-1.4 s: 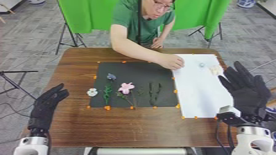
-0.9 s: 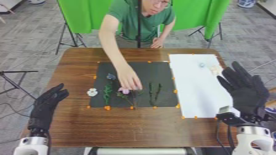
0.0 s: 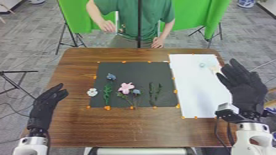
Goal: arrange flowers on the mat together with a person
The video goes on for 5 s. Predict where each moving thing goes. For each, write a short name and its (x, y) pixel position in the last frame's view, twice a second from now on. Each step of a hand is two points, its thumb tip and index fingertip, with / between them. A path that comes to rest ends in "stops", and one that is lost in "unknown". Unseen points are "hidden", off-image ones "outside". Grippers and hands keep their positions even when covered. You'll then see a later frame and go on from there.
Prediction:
cream flower: (216, 70) (216, 70) hidden hidden hidden hidden hidden (190, 54) (158, 68) (155, 73) (154, 77)
right robot hand: (217, 74)/(222, 69) (217, 69)/(221, 63) (205, 69)/(211, 58) (206, 72)/(213, 61) (208, 75)/(216, 63) (210, 76)/(216, 66) (212, 66)/(214, 60) (192, 57)/(194, 51) (161, 70)/(161, 64) (158, 76)/(158, 69) (157, 78)/(157, 72)
human hand on the left: (115, 28)/(112, 31) (123, 35)/(124, 40) stops

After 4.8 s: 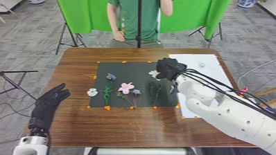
cream flower: (155, 74) (154, 81) stops
small pale blue flower: (202, 65) (202, 65) (202, 65) (202, 65) (202, 65) (202, 65) hidden (163, 90) (162, 93) stops
right robot hand: (157, 77)/(157, 71) (157, 80)/(156, 74) (158, 76)/(159, 70) (213, 26)/(212, 13) (215, 54)/(217, 45) (208, 81)/(213, 76) (209, 80)/(214, 76) stops
human hand on the left: (123, 35)/(124, 40) (123, 35)/(124, 40) (123, 35)/(124, 40) (128, 36)/(127, 42) (167, 43)/(167, 49) (200, 55)/(198, 60) (189, 74)/(186, 76) (168, 84)/(164, 90) (164, 58)/(161, 64) (145, 0)/(149, 0) outside

